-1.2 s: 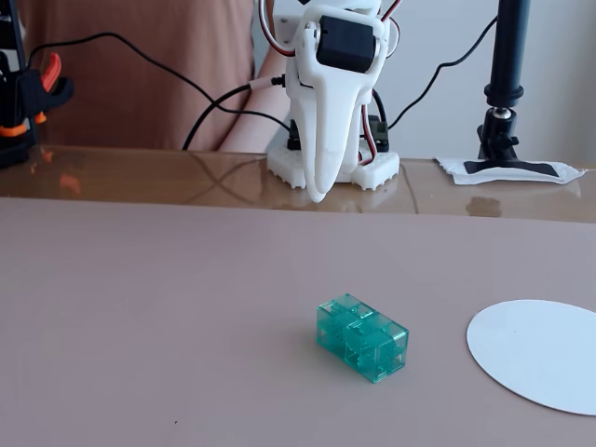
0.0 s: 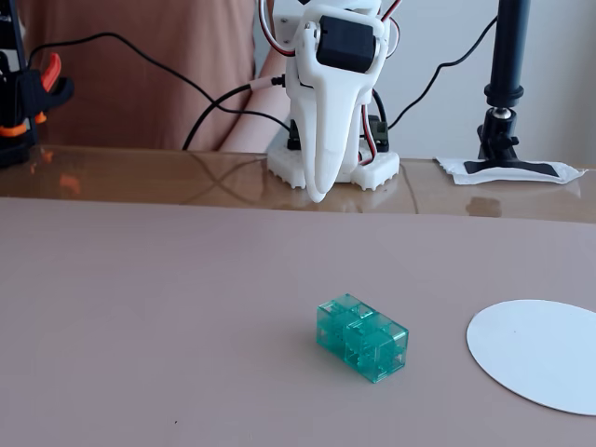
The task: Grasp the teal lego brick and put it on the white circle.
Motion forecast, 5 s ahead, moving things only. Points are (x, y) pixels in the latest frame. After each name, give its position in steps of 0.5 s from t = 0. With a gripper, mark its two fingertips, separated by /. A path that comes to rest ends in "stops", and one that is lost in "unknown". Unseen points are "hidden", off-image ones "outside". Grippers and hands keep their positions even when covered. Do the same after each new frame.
translucent teal lego brick: (361, 338) (361, 338) (361, 338) (361, 338) (361, 338) (361, 338) (360, 332) (370, 257) (456, 158) (541, 223) (544, 304)
white robot gripper: (322, 191)/(317, 200) (322, 191)/(317, 200) (326, 186)/(321, 195) (337, 168)/(332, 174) (329, 207)/(340, 201) (319, 324)/(356, 296) (356, 371)/(387, 334) (401, 292)/(404, 268) (504, 187)/(473, 167) (589, 253)/(541, 227) (594, 283)/(558, 261)

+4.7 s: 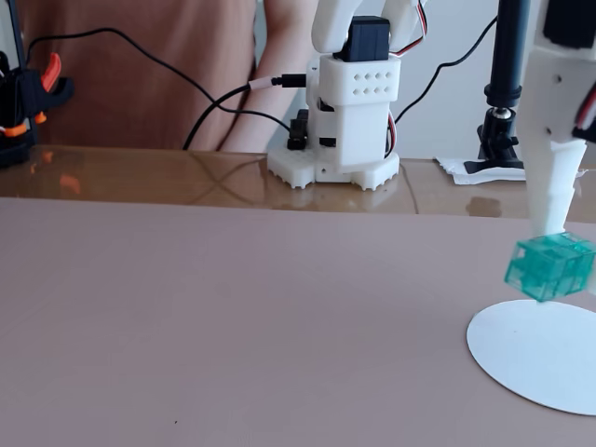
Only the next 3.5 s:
translucent teal lego brick: (552, 266) (539, 330) stops
white robot gripper: (594, 296)/(548, 267) (594, 275)/(564, 257) (551, 20)/(529, 32) outside (345, 94)/(340, 109) (340, 188)/(335, 198) stops

